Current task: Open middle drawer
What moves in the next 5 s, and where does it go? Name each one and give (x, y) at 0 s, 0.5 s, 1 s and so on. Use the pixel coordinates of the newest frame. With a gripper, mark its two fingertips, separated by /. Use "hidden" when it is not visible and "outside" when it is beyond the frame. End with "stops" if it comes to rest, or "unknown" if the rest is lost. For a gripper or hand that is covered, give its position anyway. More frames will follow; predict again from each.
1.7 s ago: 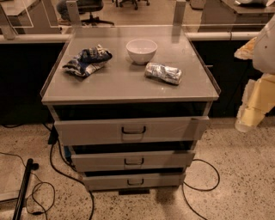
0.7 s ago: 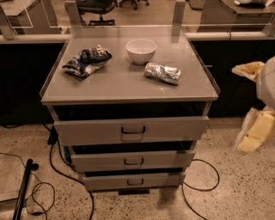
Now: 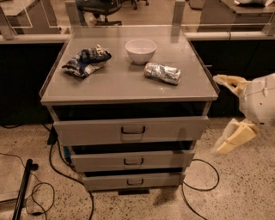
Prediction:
robot gripper: (214, 78)/(214, 153) (201, 93)/(202, 166) (188, 109)/(191, 179) (178, 123)/(182, 191) (175, 135)/(178, 199) (174, 143)/(177, 203) (178, 143)/(181, 201) (176, 143)/(177, 198) (174, 145)/(173, 196) (172, 147)/(172, 195) (170, 149)/(171, 196)

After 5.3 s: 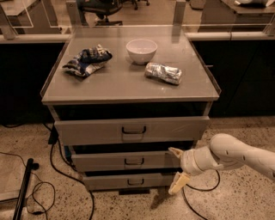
gray drawer with black handle: (133, 159) (133, 159) (133, 159) (133, 159) (133, 159) (133, 160) (133, 160) (133, 163) (133, 165) stops
robot gripper: (169, 149)/(170, 193) (167, 147)/(169, 190) (165, 146)/(167, 188) (166, 145)/(167, 186) (165, 145)/(166, 185) (166, 147)/(166, 184) (165, 148)/(163, 179) (164, 154)/(163, 175) (163, 159)/(163, 171) (163, 162)/(163, 169) (163, 162)/(163, 169)

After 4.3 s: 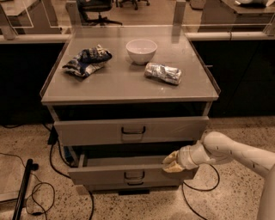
gray drawer with black handle: (133, 167) (133, 167) (133, 167) (133, 167) (133, 168) (133, 168) (133, 168) (133, 170) (133, 174) stops
robot gripper: (163, 162)/(163, 169) (163, 162)/(163, 169) (163, 162)/(163, 169) (165, 160)/(165, 174) (171, 155)/(172, 192) (171, 155)/(172, 191) (168, 161)/(168, 184) (169, 168)/(169, 179) (170, 174)/(171, 182) (171, 177)/(171, 185) (171, 179)/(172, 187)

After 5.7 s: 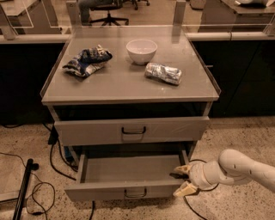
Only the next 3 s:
gray drawer with black handle: (133, 176) (133, 176) (133, 179) (133, 183) (133, 186) stops
robot gripper: (174, 169)/(174, 195) (174, 177)/(174, 189) (175, 184)/(177, 192) (179, 194)/(180, 202) (181, 198)/(183, 206) stops

